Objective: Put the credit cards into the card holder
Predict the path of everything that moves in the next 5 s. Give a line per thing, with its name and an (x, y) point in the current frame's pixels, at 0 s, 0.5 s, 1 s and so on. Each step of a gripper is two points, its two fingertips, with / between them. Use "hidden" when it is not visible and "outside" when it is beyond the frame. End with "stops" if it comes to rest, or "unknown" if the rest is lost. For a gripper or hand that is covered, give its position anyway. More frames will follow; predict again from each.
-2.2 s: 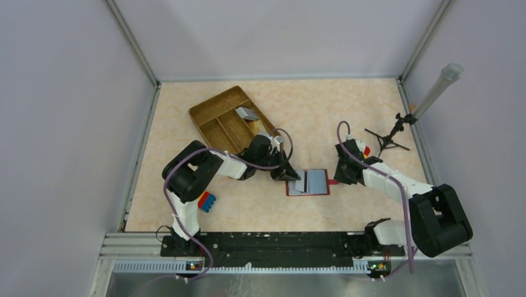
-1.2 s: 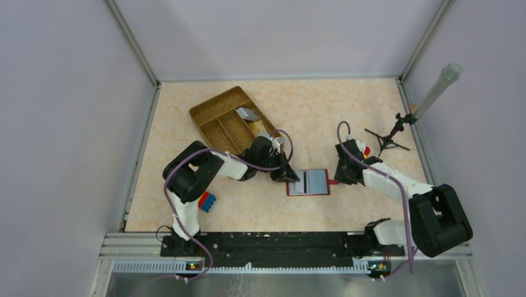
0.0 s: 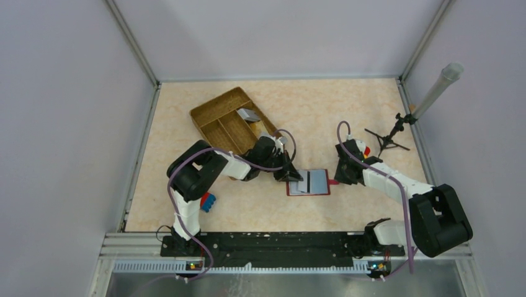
gray card with black stripe: (304, 182) (305, 181) (305, 181) (305, 181) (306, 181) (310, 181) (313, 181) (317, 181) (323, 182) (322, 180) (321, 178)
robot's left gripper: (303, 179)/(303, 179) (303, 179)/(304, 179) (301, 180)/(307, 179) (296, 182)/(306, 180) (298, 185)/(308, 183) (304, 184)/(313, 183) (307, 181)/(315, 180) (312, 181)/(320, 180) (318, 182)/(328, 181) (303, 176)/(319, 177) (285, 190)/(298, 189)
robot's right gripper: (340, 179)/(340, 179) (340, 179)/(340, 179) (340, 179)/(340, 179) (340, 178)/(340, 178) (340, 178)/(340, 178) (340, 178)/(340, 178) (340, 178)/(340, 178) (340, 178)/(340, 178) (340, 178)/(340, 178) (342, 173)/(342, 174) (327, 165)/(327, 165)

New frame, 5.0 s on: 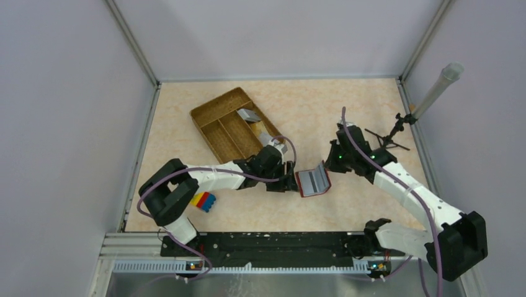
red card holder: (313, 180) (309, 184) (309, 184) (309, 181) (309, 182) (308, 182) (307, 178) (303, 165) (299, 152) (292, 148) hidden
robot's left gripper: (286, 190)/(298, 189) (281, 189)/(293, 187) (273, 185)/(289, 183) (279, 178)/(296, 176) (287, 180)/(304, 179) (293, 182)/(304, 182) (296, 182)/(301, 183) (299, 183)/(300, 183) (282, 174)/(296, 174) (278, 145)/(294, 140) (274, 151)/(291, 144)
robot's right gripper: (325, 166)/(326, 166) (299, 174)/(300, 174) (287, 173)/(300, 173) (319, 163)/(334, 167) (313, 183)/(324, 185) (310, 185)/(319, 187) (313, 188)/(321, 191) (309, 188)/(313, 189) (311, 169)/(311, 169) (296, 156)/(297, 155) (291, 158)/(292, 158)

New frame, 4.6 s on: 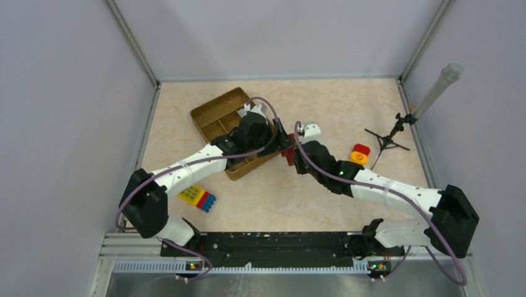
red card holder: (290, 150) hidden hidden hidden (281, 172) (276, 196) (271, 203) stops
robot's left gripper: (277, 148)/(293, 143) (273, 151)/(290, 143) (275, 151)/(287, 144) (282, 150)/(283, 150) (278, 165)/(278, 165) (268, 193)/(273, 191) (251, 198)/(265, 195) (258, 202)/(270, 198) (259, 202)/(269, 199) stops
robot's right gripper: (295, 158)/(296, 157) (290, 159)/(291, 159) (285, 163)/(286, 163) (284, 167)/(292, 163) (292, 155)/(309, 151) (290, 185)/(303, 183) (287, 193)/(297, 191) (287, 193)/(291, 193) (287, 193)/(289, 193) (286, 195)/(286, 195) (278, 199)/(278, 199)

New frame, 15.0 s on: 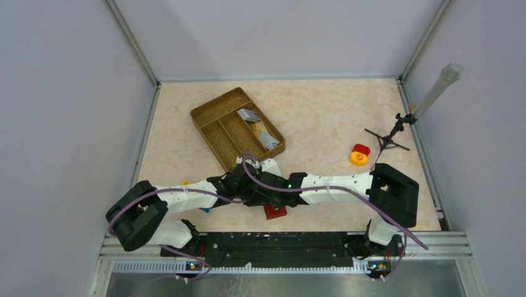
robot's left gripper: (266, 203)/(269, 202) (266, 203)/(269, 202) (266, 203)/(269, 202) (259, 204)/(265, 203) (253, 206)/(262, 204) (259, 206)/(262, 205) stops

